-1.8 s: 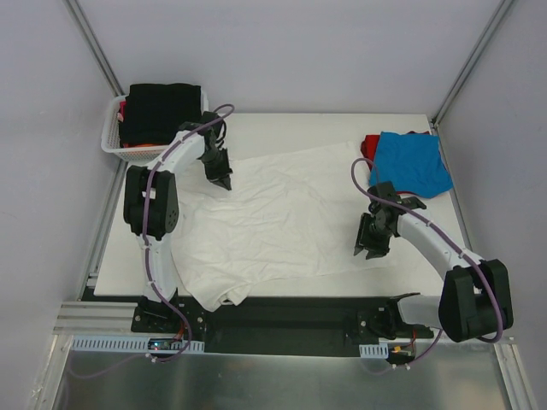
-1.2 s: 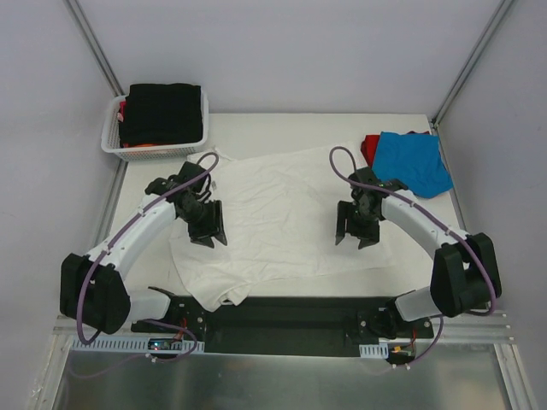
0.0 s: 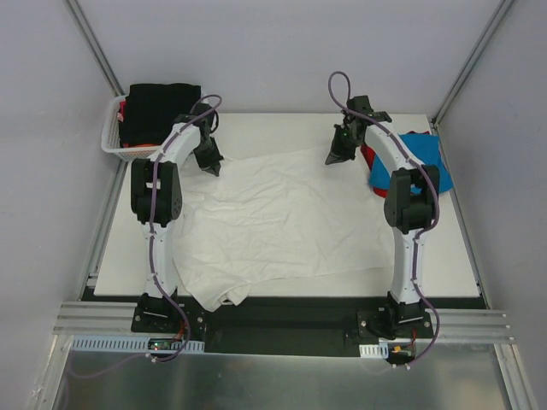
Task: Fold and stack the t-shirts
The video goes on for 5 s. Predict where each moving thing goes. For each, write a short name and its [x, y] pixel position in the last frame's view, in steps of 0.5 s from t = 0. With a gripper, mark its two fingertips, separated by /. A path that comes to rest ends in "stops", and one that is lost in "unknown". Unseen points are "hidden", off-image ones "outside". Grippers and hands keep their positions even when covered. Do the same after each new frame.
robot's left gripper: [217, 174]/[218, 174] [201, 184]/[202, 184] [201, 182]/[202, 181] [203, 178]/[204, 178] [218, 154]/[220, 153] [207, 248]/[208, 248] [206, 285]/[208, 283] [194, 273]/[196, 272] [209, 289]/[212, 288] [208, 309]/[214, 307] [199, 307]/[212, 303]
robot's right gripper: [328, 163]/[328, 163] [320, 167]/[320, 167] [318, 171]/[318, 171] [316, 174]/[316, 174] [303, 190]/[314, 195] [329, 231]/[350, 237] [338, 236]/[358, 243] [341, 242]/[362, 248] [342, 251]/[363, 257] [323, 256]/[341, 259] [323, 255]/[341, 258]

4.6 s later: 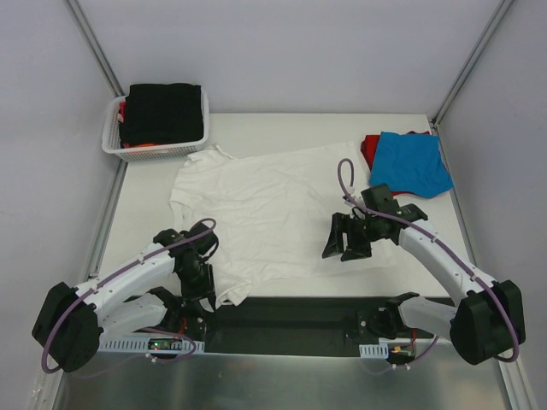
robot's left gripper: [204, 313]/[215, 309] [197, 307]/[215, 302] [209, 307]/[210, 306] [221, 272]/[222, 271] [211, 275]/[228, 270] [222, 284]/[245, 282] [217, 310]/[233, 309] [213, 300]/[231, 297] [234, 287]/[249, 286] [209, 295]/[223, 291] [224, 287]/[225, 286]
robot's right gripper: [323, 256]/[341, 258] [323, 255]/[341, 258] [323, 255]/[340, 257] [323, 255]/[340, 257] [324, 256]/[342, 259] [328, 261]/[346, 263] [330, 263]/[348, 265] [332, 267]/[350, 268] [334, 269]/[352, 269] stops

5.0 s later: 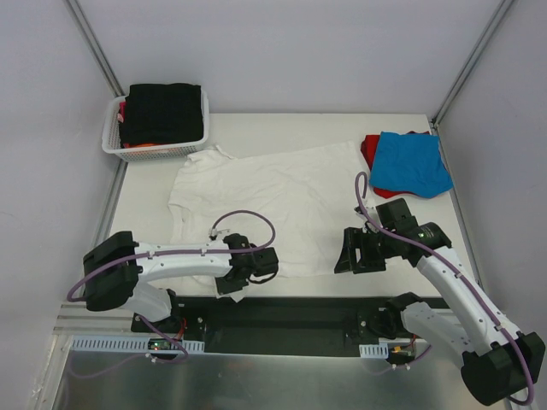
robot's left gripper: [223, 288]/[224, 288] [239, 255]/[244, 253] [225, 269]/[230, 267] [234, 288]/[241, 286] [232, 286]/[244, 285] [234, 275]/[246, 274] [242, 260]/[255, 260] [231, 262]/[244, 260] [253, 241]/[264, 240] [232, 256]/[244, 255] [242, 260]/[246, 260]

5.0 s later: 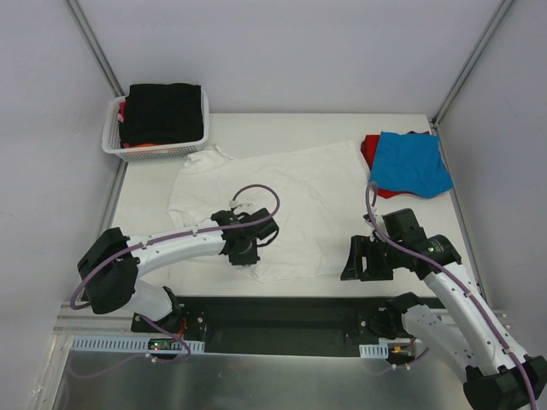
robot's left gripper: [243, 261]/[248, 261] [246, 267]/[252, 266] [248, 266]/[249, 266] [262, 224]/[264, 224] [249, 227]/[250, 227] [237, 232]/[238, 231] [235, 233]/[236, 233] [238, 231]/[239, 231] [239, 240]/[240, 240] [244, 235]/[245, 235] [239, 233]/[240, 233]
robot's right gripper: [342, 277]/[361, 278] [342, 277]/[361, 278] [342, 277]/[361, 278] [342, 276]/[361, 278] [349, 276]/[366, 278] [357, 271]/[375, 275] [371, 263]/[390, 272] [385, 246]/[400, 261] [381, 254]/[394, 271] [418, 253]/[434, 273] [404, 265]/[419, 282]

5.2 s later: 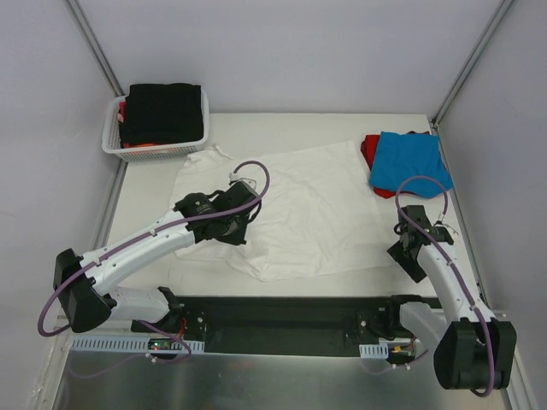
robot's left gripper: [238, 237]/[239, 237] [237, 237]/[239, 237] [238, 236]/[239, 237] [238, 237]/[239, 238] [238, 238]/[239, 238] [238, 238]/[239, 238] [234, 239]/[235, 240] [233, 240]/[234, 241] [232, 241]/[233, 242] [229, 243]/[230, 243] [225, 237]/[226, 237]
robot's right gripper: [399, 260]/[414, 276] [387, 236]/[402, 250] [380, 245]/[394, 260] [391, 252]/[402, 269] [392, 267]/[392, 267] [394, 251]/[403, 262] [395, 260]/[398, 264] [395, 257]/[399, 261] [388, 257]/[400, 270] [394, 263]/[394, 263] [401, 240]/[401, 240]

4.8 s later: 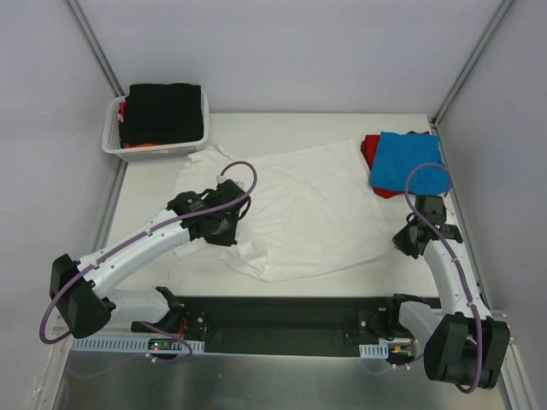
white t-shirt: [281, 211] [280, 208] [279, 204] [278, 201] [277, 201] [277, 204] [278, 207] [278, 208] [277, 205] [275, 201] [274, 199]
robot's left gripper: [227, 241]/[228, 241] [209, 234]/[210, 234] [187, 237]/[189, 237] [186, 232]/[187, 232] [184, 227]/[185, 226] [196, 242]/[197, 241] [196, 259]/[197, 258] [196, 256]/[197, 256] [195, 248]/[196, 247] [185, 239]/[186, 239] [179, 238]/[180, 238]
robot's right gripper: [398, 246]/[398, 246] [399, 242]/[399, 242] [399, 231]/[399, 231] [398, 221]/[398, 221] [398, 220]/[398, 220] [397, 221]/[397, 221] [396, 227]/[396, 227] [396, 232]/[396, 232] [397, 225]/[397, 225] [399, 216]/[399, 216] [394, 201]/[394, 201]

